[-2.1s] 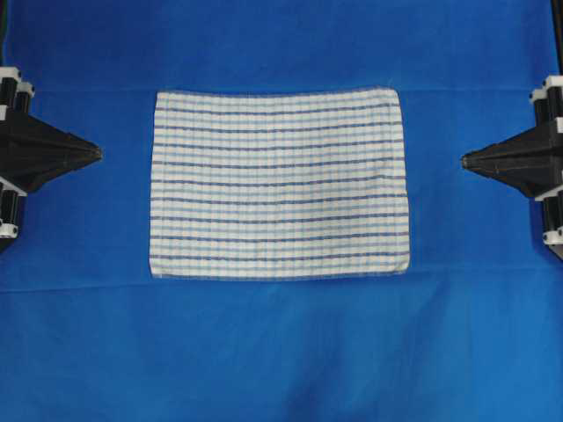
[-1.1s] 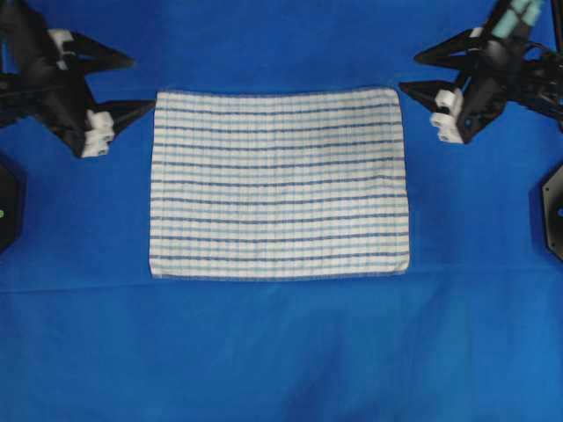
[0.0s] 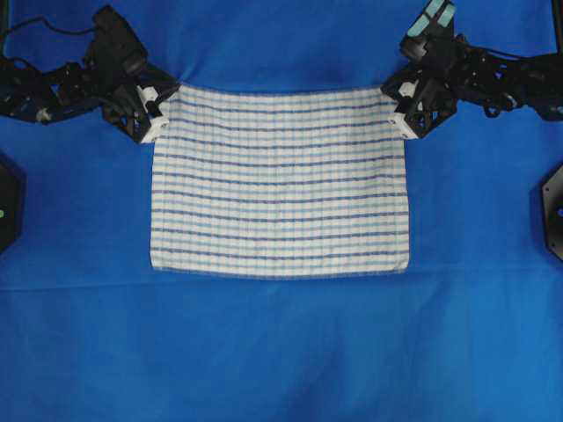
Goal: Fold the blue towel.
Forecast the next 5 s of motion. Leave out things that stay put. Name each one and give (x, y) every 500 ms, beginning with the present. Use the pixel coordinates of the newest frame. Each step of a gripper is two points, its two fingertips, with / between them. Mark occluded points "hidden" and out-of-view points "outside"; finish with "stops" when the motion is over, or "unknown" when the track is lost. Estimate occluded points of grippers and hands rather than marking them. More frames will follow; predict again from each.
blue-striped white towel: (279, 182) (279, 180) (279, 182) (279, 197) (280, 215) (281, 225) stops
robot's left gripper: (172, 89)/(176, 94) (168, 91)/(171, 96) (171, 92)/(173, 96) (174, 163)/(175, 168) (169, 236)/(169, 241) (170, 246)/(170, 252) (174, 236)/(173, 263) (163, 188)/(166, 234) (165, 158)/(172, 202) (166, 164)/(175, 205) (166, 185)/(167, 189)
robot's right gripper: (385, 94)/(394, 81) (384, 83)/(393, 70) (384, 91)/(394, 77) (394, 167)/(400, 151) (404, 228)/(406, 210) (401, 237)/(403, 220) (398, 252)/(401, 225) (396, 229)/(404, 182) (394, 193)/(410, 150) (386, 192)/(403, 153) (394, 182)/(400, 167)

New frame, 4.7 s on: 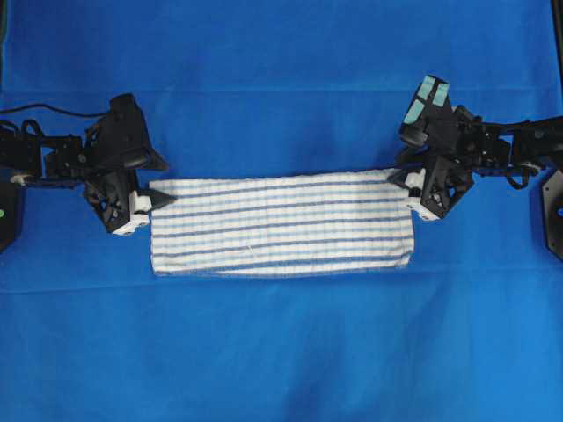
blue-striped white towel: (281, 225) (281, 223) (285, 196) (283, 177) (297, 155) (326, 154) (357, 156) (361, 165) (328, 176) (316, 180) (309, 182)
robot's left gripper: (165, 167)/(174, 203) (166, 185)/(167, 189) (162, 175)/(163, 179) (153, 176)/(153, 180) (219, 233)/(219, 238) (307, 283)/(307, 288) (389, 285)/(388, 290) (369, 284)/(369, 289) (307, 284)/(307, 291) (296, 261)/(296, 313) (224, 195)/(224, 250)
robot's right gripper: (389, 191)/(404, 155) (393, 180)/(399, 166) (407, 159)/(413, 143) (412, 158)/(417, 140) (378, 87)/(387, 70) (345, 24)/(355, 8) (362, 16)/outside (346, 36)/(355, 21) (306, 52)/(314, 36) (300, 64)/(321, 21) (349, 77)/(371, 25)

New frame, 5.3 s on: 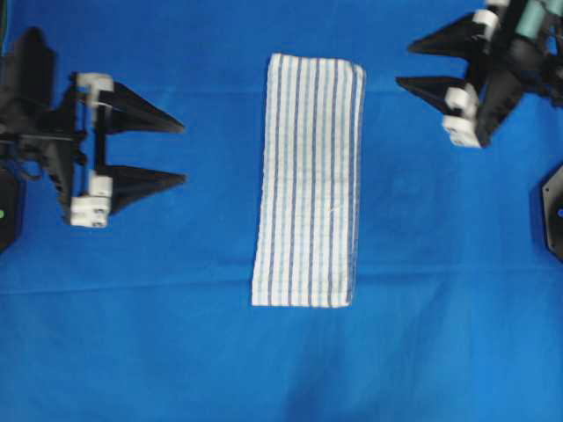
blue-striped white towel: (309, 182) (309, 182) (309, 182) (309, 182) (309, 179) (309, 176) (310, 173) (310, 174) (310, 177) (309, 208) (307, 222)
robot's left gripper: (181, 125)/(183, 182) (165, 104)/(169, 161) (210, 46)/(229, 94) (263, 41)/(285, 78) (273, 47)/(287, 69) (282, 62)/(284, 67) (280, 51)/(282, 55) (278, 34)/(281, 39) (283, 75)/(285, 80) (273, 187)/(273, 193) (262, 257)/(261, 263)
robot's right gripper: (393, 92)/(414, 38) (403, 115)/(420, 61) (379, 68)/(405, 24) (349, 76)/(374, 41) (348, 82)/(369, 53) (353, 74)/(362, 61) (352, 62)/(361, 49) (351, 51)/(361, 38) (353, 85)/(361, 70) (355, 198)/(358, 180) (354, 254)/(354, 235)

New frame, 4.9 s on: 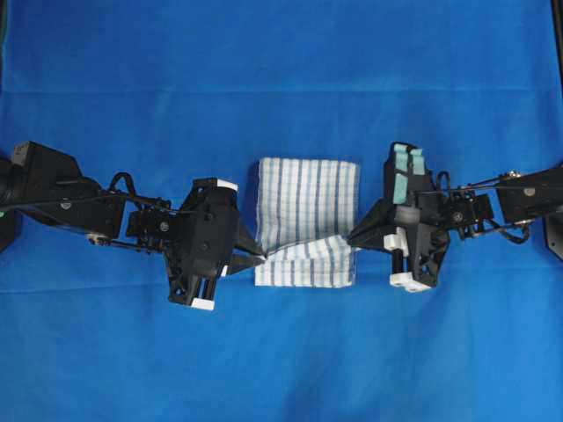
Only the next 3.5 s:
robot's left gripper: (263, 255)/(262, 261) (262, 261)/(261, 267) (266, 243)/(256, 286) (230, 223)/(218, 273) (129, 160)/(118, 219) (75, 141)/(69, 195) (74, 151)/(69, 202) (75, 148)/(70, 199)
robot's right gripper: (355, 250)/(356, 231) (352, 267)/(352, 249) (342, 286)/(344, 236) (357, 262)/(356, 202) (444, 199)/(444, 130) (491, 182)/(494, 118) (477, 205)/(477, 145) (477, 205)/(477, 145)

